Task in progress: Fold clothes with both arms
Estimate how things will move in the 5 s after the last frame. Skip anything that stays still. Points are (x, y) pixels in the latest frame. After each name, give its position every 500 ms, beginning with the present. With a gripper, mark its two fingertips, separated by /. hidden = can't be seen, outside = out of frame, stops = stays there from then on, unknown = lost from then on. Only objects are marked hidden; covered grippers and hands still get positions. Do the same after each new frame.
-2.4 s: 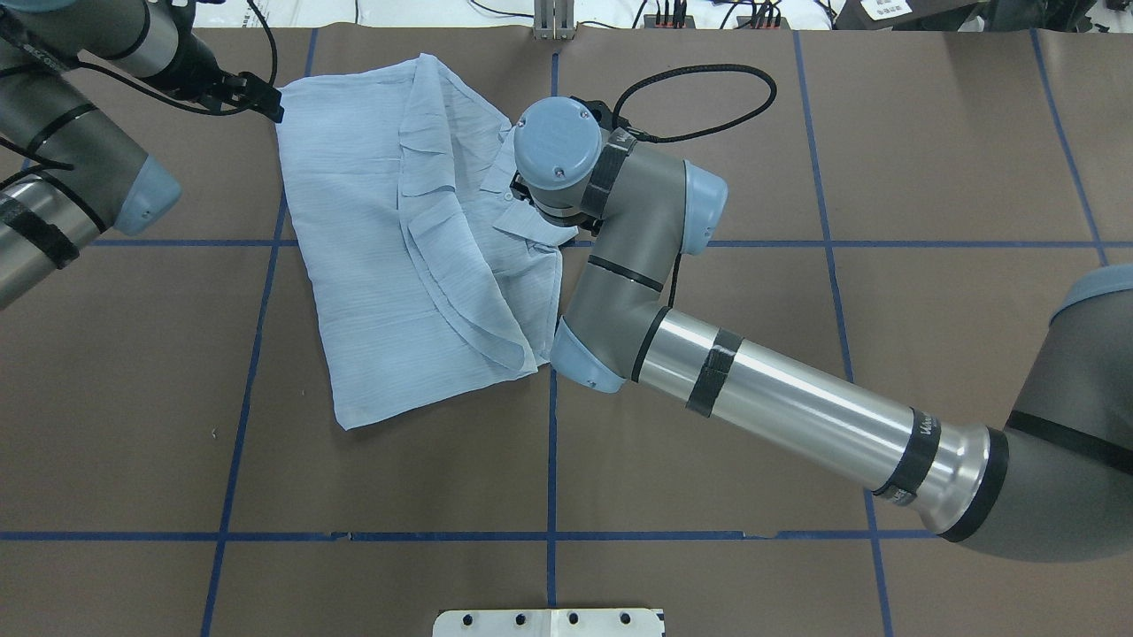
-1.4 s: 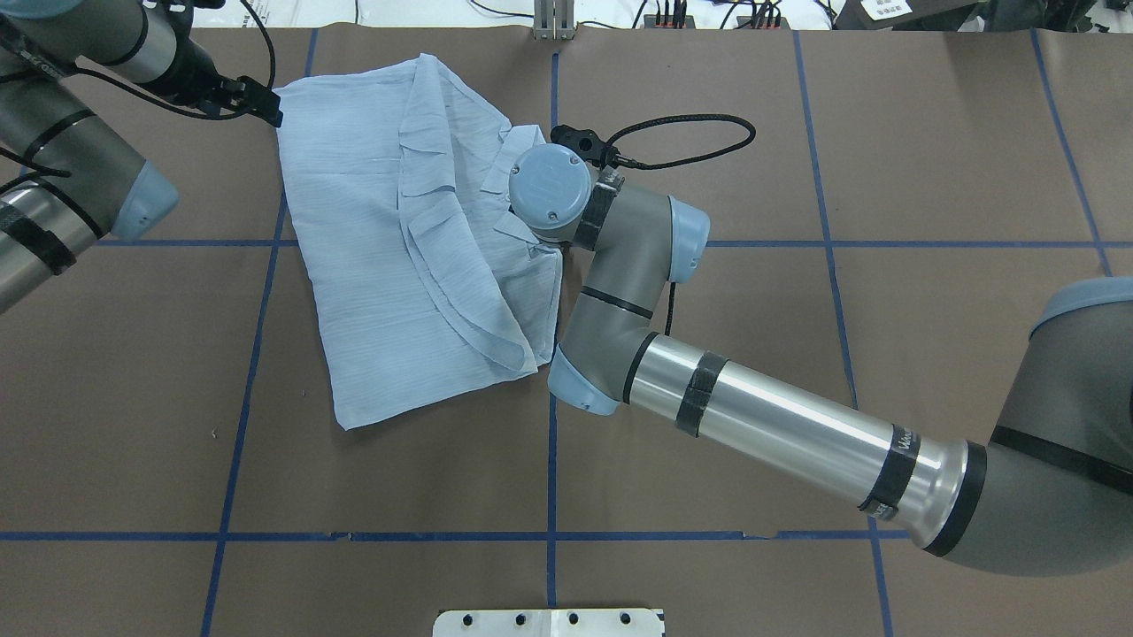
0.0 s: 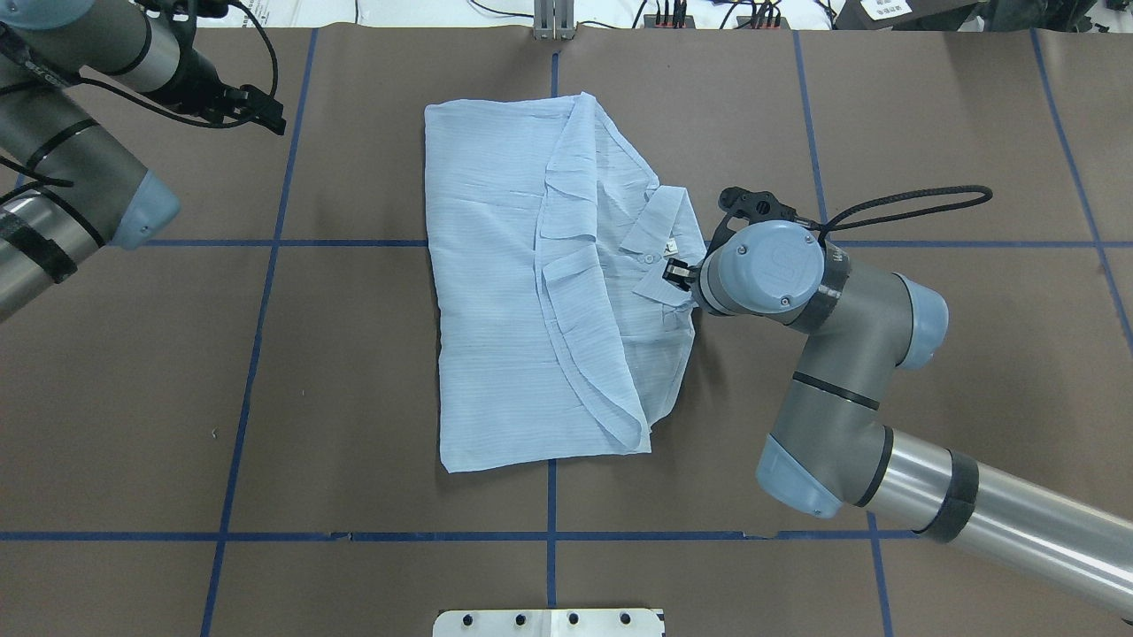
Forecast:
robot's left gripper: (225, 120)/(282, 129) (224, 122)/(281, 131) (223, 123)/(279, 132) (223, 124)/(280, 133) (223, 125)/(280, 134) (223, 125)/(280, 134) (226, 126)/(282, 136) (230, 131)/(286, 140) (232, 129)/(288, 139) (235, 131)/(290, 140) (268, 197)/(324, 201)
robot's right gripper: (699, 292)/(703, 293) (680, 278)/(733, 287) (584, 248)/(650, 249) (531, 260)/(592, 252) (528, 279)/(586, 267) (535, 285)/(592, 270) (554, 281)/(609, 260) (600, 257)/(654, 229) (723, 259)/(778, 225) (755, 260)/(815, 226) (715, 272)/(782, 259)

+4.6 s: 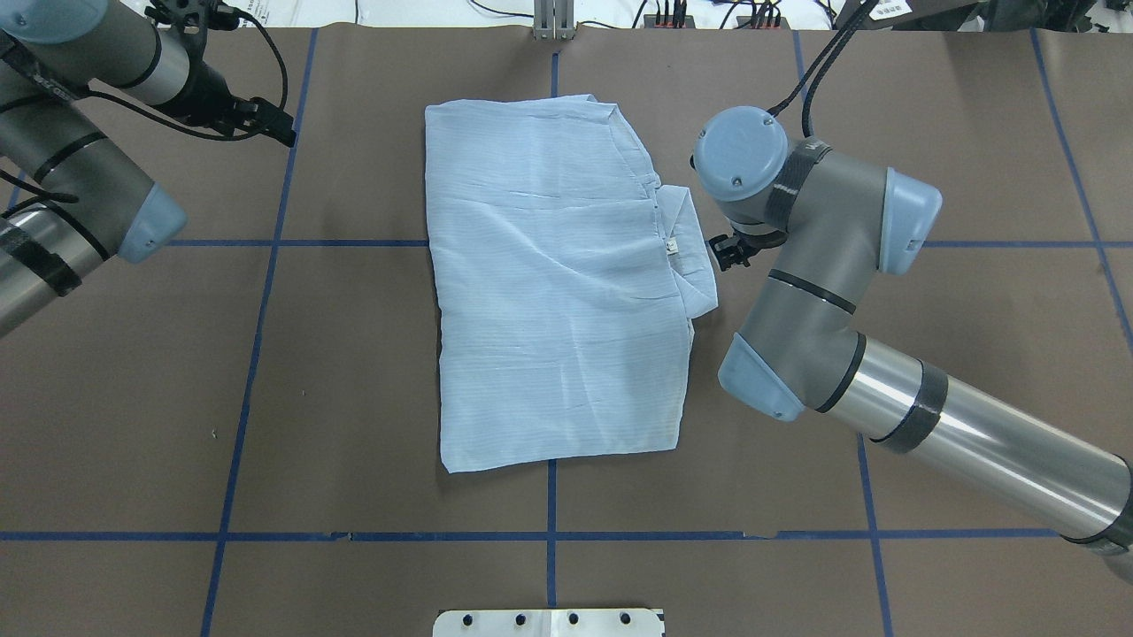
robot's left gripper: (236, 133)/(292, 142) (273, 209)/(329, 212) (356, 344)/(416, 334) (409, 419)/(474, 405) (434, 452)/(480, 442) (440, 473)/(484, 464) (463, 463)/(464, 463) (453, 462)/(470, 458) (427, 453)/(481, 442) (431, 453)/(480, 443) (441, 453)/(475, 446)
robot's right gripper: (747, 260)/(808, 228) (715, 275)/(783, 264) (725, 287)/(792, 292) stops

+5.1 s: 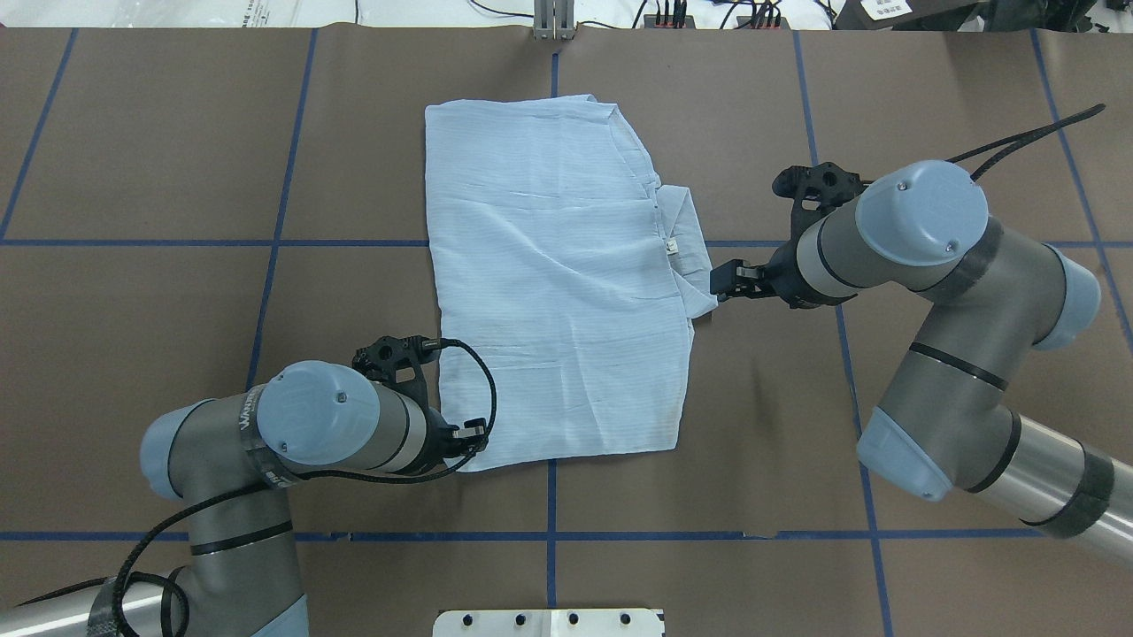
robot's left gripper: (443, 453)/(474, 447) (458, 453)/(461, 453) (460, 453)/(461, 452) (466, 452)/(466, 452) stops
robot's right gripper: (722, 295)/(788, 301) (713, 305)/(779, 316) (674, 358)/(734, 393) (625, 417)/(675, 461) (618, 426)/(657, 469) (616, 418)/(652, 460) (613, 414)/(648, 455) (615, 415)/(644, 450) (619, 423)/(630, 436) (622, 425)/(623, 426) (617, 421)/(618, 422)

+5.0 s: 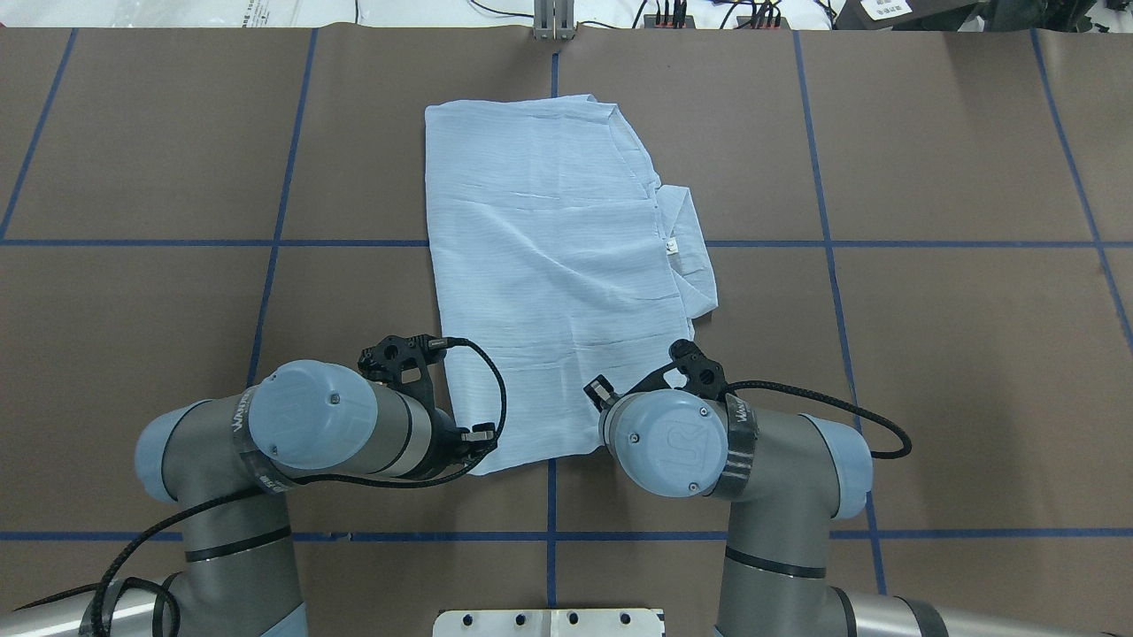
light blue shirt: (558, 281) (570, 328) (574, 355) (573, 336) (572, 315) (572, 301) (572, 293) (572, 287) stops
robot's left gripper: (471, 453)/(472, 453) (480, 467)/(481, 467) (468, 499)/(469, 499) (473, 410)/(474, 410) (456, 277)/(456, 277) (471, 220)/(471, 220) (476, 203)/(476, 203) (477, 195)/(477, 195) (458, 192)/(478, 191) (393, 179)/(454, 184) (366, 179)/(426, 188)
robot's right gripper: (618, 421)/(618, 422) (616, 464)/(618, 465) (630, 494)/(632, 496) (618, 396)/(620, 398) (612, 301)/(612, 302) (601, 245)/(602, 246) (604, 227)/(605, 228) (614, 218)/(615, 219) (607, 208)/(620, 216) (575, 192)/(628, 218) (587, 228)/(648, 250)

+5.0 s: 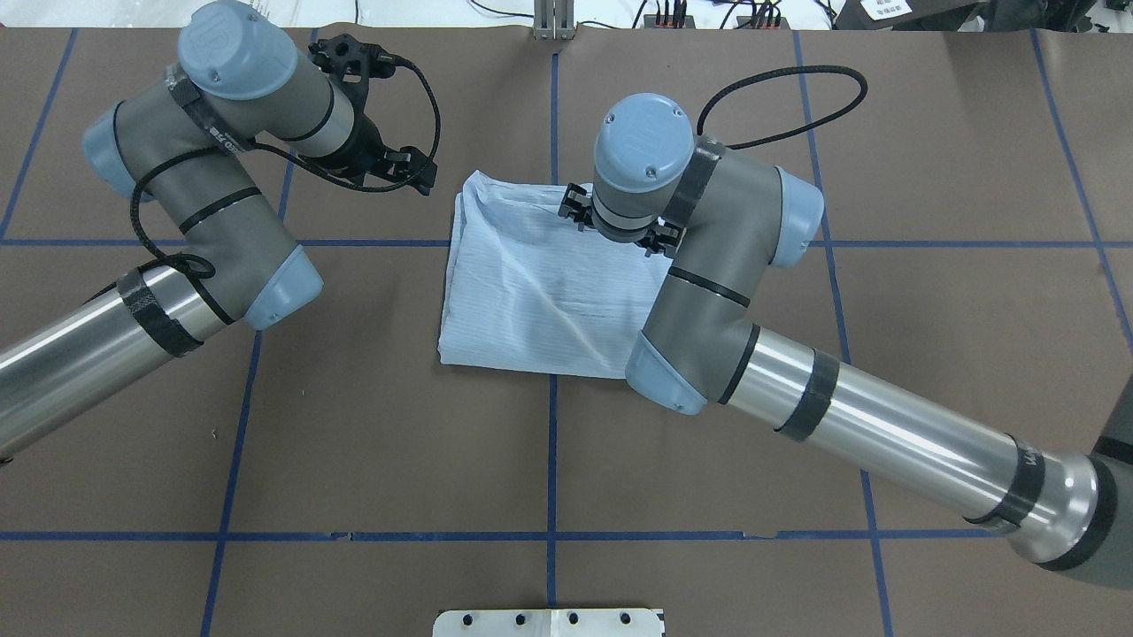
robot's left gripper: (366, 179)/(426, 188) (363, 182)/(423, 191) (366, 184)/(427, 191) (373, 183)/(435, 190) (373, 182)/(435, 189) (372, 188)/(433, 195) (406, 258)/(468, 259) (435, 290)/(481, 289) (459, 305)/(473, 305) (464, 306)/(464, 306) (440, 313)/(440, 313)
robot's right gripper: (585, 226)/(645, 249) (629, 297)/(695, 313) (648, 340)/(714, 354) (660, 357)/(725, 368) (658, 362)/(722, 373) (654, 341)/(720, 350) (668, 272)/(738, 279) (673, 257)/(745, 264) stops

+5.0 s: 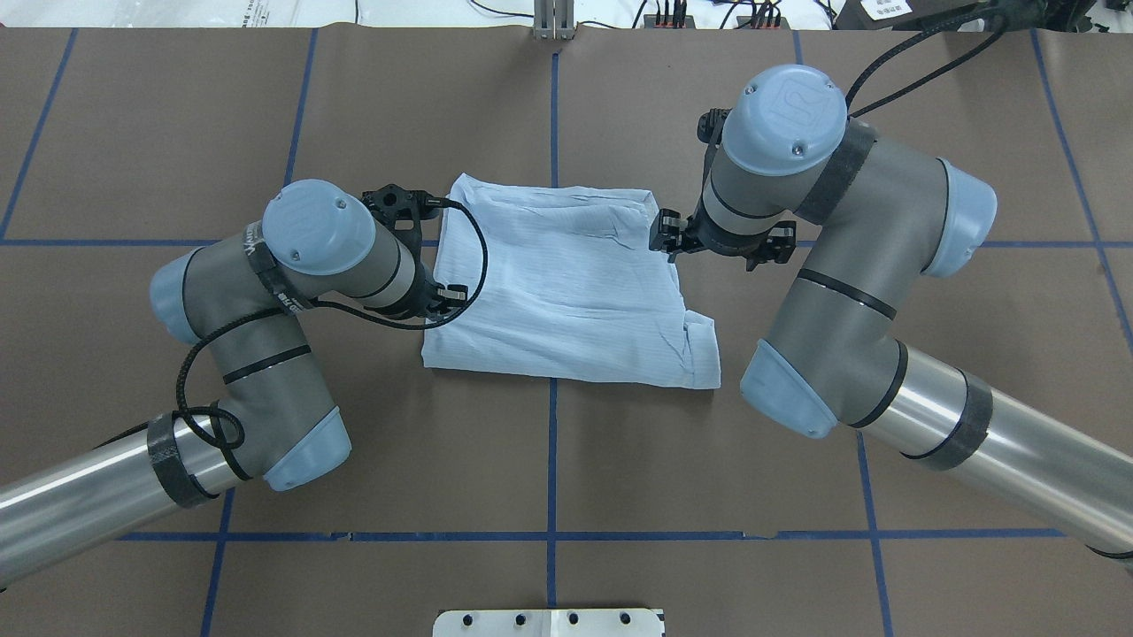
robot's left gripper: (441, 313)/(442, 313) (427, 318)/(437, 318) (343, 279)/(406, 289) (155, 221)/(223, 250) outside outside outside outside outside outside outside
robot's right gripper: (674, 257)/(745, 264) (675, 256)/(746, 263) (732, 214)/(806, 214) (942, 179)/(1015, 162) outside outside outside outside stops

